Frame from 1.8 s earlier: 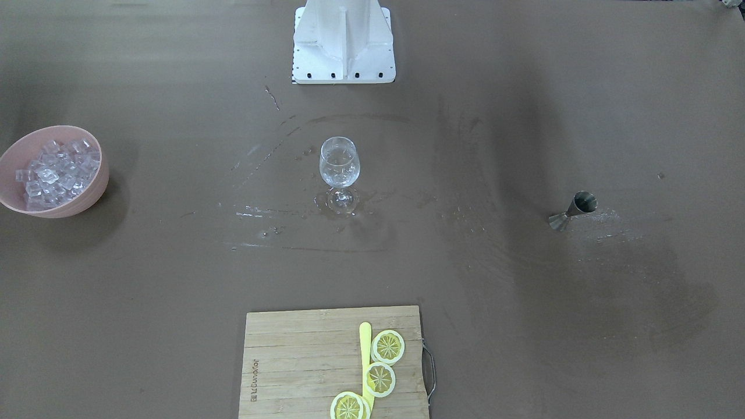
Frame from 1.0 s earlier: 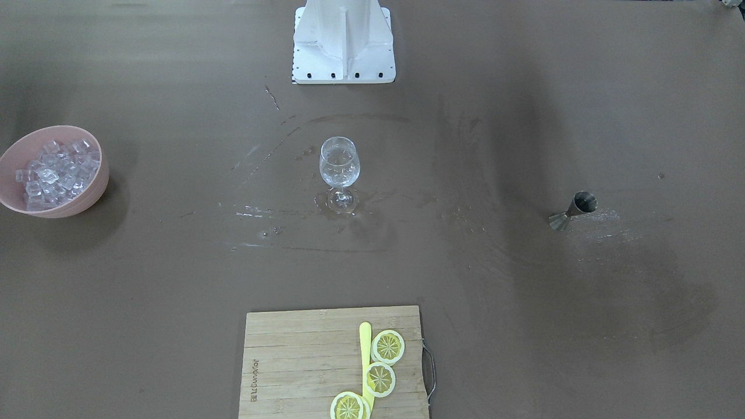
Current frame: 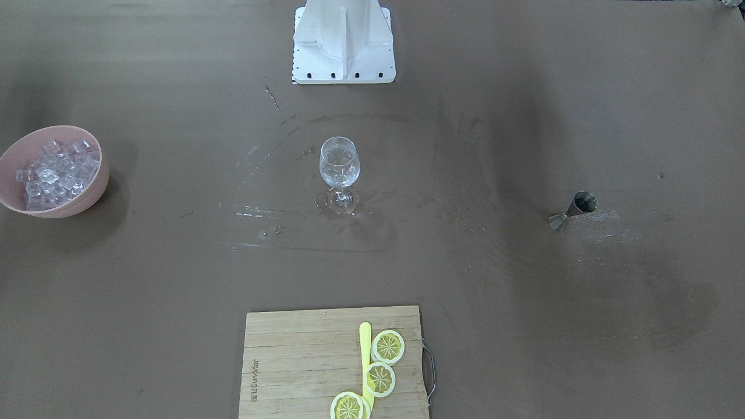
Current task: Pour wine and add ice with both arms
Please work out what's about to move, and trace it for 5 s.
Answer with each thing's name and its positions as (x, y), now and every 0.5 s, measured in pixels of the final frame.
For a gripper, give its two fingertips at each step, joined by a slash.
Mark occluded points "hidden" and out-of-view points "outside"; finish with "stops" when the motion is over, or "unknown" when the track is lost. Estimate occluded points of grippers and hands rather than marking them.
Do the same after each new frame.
robot's left gripper: outside outside outside outside outside/(735, 159) (730, 161)/(675, 143) (679, 163)/(626, 150) (651, 173)/(601, 164) (627, 190)/(581, 183) (621, 197)/(576, 192) (609, 205)/(566, 200)

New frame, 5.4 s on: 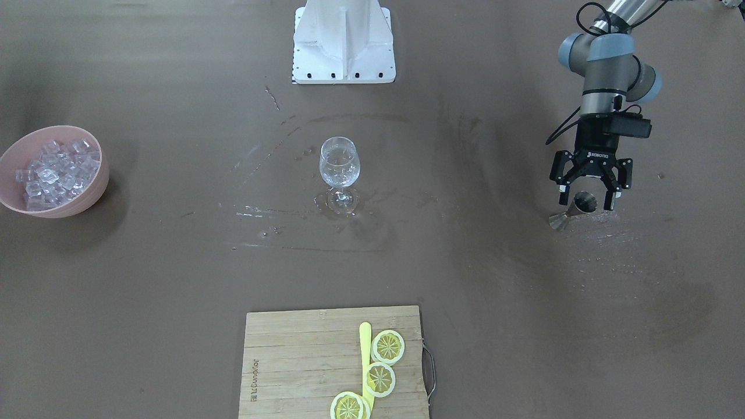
steel jigger: (575, 210) (575, 210) (575, 210) (575, 210) (576, 210) (576, 209) (551, 202) (525, 195) (495, 183) (463, 168) (430, 152)
robot's left gripper: (606, 211)/(564, 206) (590, 217)/(550, 212) (592, 219)/(552, 214) (586, 222)/(551, 218) (574, 225)/(561, 223) (573, 224)/(564, 222) (564, 219)/(554, 217) (529, 215)/(520, 212) (473, 202)/(464, 196) (435, 184)/(428, 177) (413, 173)/(407, 166)

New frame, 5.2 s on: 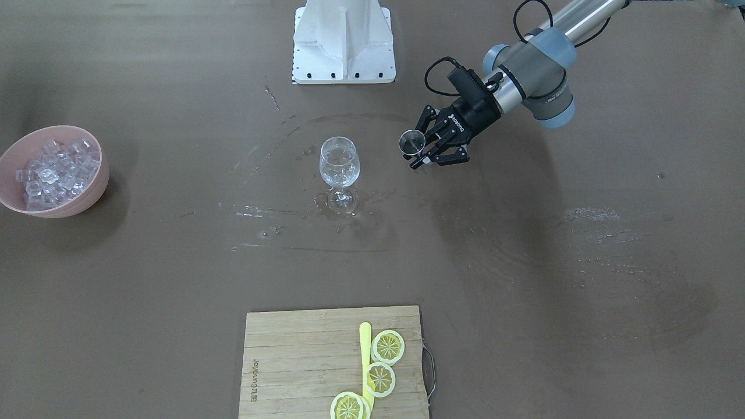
steel jigger: (416, 145) (394, 141) (379, 139) (377, 141) (375, 143) (375, 140) (375, 136) (372, 138) (368, 139) stops
robot's left gripper: (410, 168)/(404, 160) (394, 158)/(389, 150) (371, 158)/(366, 150) (371, 157)/(366, 149) (377, 162)/(372, 154) (380, 161)/(375, 154) (380, 156)/(375, 148) (377, 157)/(372, 150) (374, 157)/(369, 151) (375, 158)/(370, 151) (371, 154)/(366, 147)

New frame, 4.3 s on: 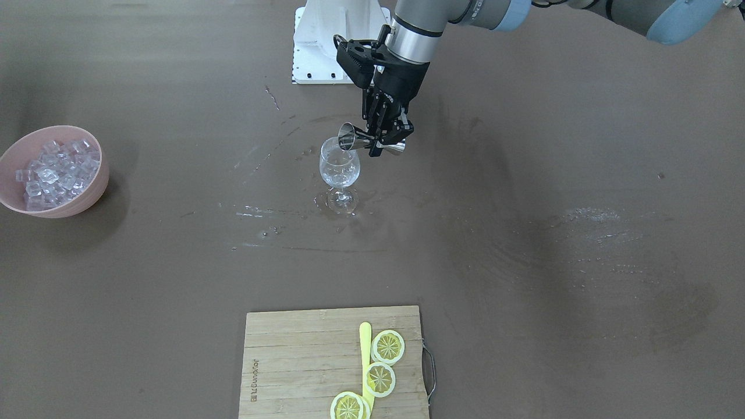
steel jigger: (367, 140) (365, 138) (367, 135) (374, 131) (379, 128) (376, 124) (372, 123) (370, 124) (368, 127) stops
robot's left gripper: (373, 157)/(368, 151) (373, 156)/(368, 149) (371, 153)/(366, 147) (382, 147)/(377, 141) (386, 145)/(382, 139) (383, 140)/(379, 134) (381, 143)/(377, 137) stops

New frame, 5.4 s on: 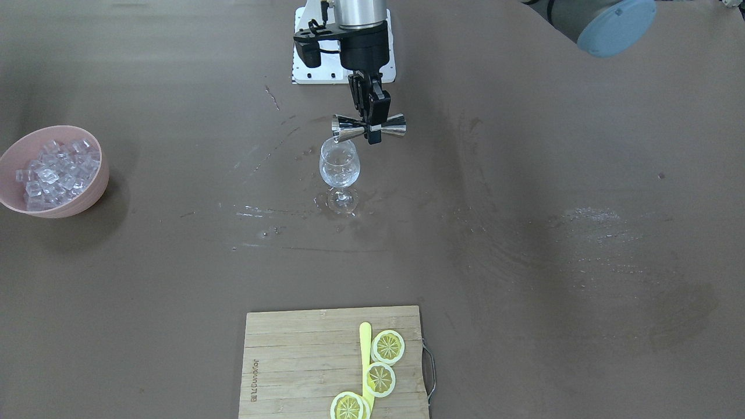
steel jigger: (365, 128) (374, 131) (382, 134) (417, 141) (473, 153) (515, 172) (550, 190) (562, 200) (561, 201) (555, 197) (555, 197)
robot's left gripper: (374, 145)/(371, 140) (364, 139)/(360, 133) (381, 150)/(375, 144) (420, 161)/(412, 155) (478, 167)/(469, 162) (509, 183)/(500, 178) (545, 208)/(536, 204) (563, 220)/(554, 218) (552, 214)/(543, 212) stops

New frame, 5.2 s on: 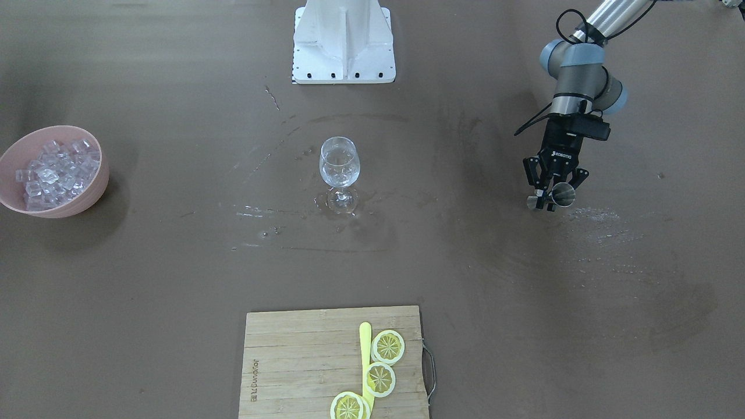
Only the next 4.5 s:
robot's left gripper: (549, 212)/(540, 210) (546, 211)/(537, 209) (548, 210)/(539, 208) (550, 210)/(540, 207) (554, 211)/(538, 207) (560, 210)/(536, 203) (570, 206)/(530, 194) (591, 196)/(551, 184) (612, 175)/(574, 161) (600, 171)/(564, 155)

